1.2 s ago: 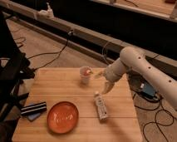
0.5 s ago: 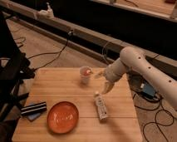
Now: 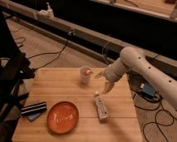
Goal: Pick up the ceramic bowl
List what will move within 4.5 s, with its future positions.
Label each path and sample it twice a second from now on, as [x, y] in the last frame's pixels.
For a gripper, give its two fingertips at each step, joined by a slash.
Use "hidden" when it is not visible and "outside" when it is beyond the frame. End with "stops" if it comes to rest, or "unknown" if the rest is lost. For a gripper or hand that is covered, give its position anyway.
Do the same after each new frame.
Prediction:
orange ceramic bowl: [63, 117] [63, 117] [63, 117] [63, 117] [63, 117] [63, 117] [63, 117] [63, 117] [60, 114] [65, 108]
robot's right gripper: [103, 94]/[96, 78] [103, 94]/[96, 78] [103, 94]/[96, 78] [99, 96]/[86, 83] [89, 107]/[74, 97] [89, 108]/[73, 99] [85, 119]/[71, 108] [81, 126]/[67, 114] [74, 127]/[66, 121] [75, 117]/[74, 116]

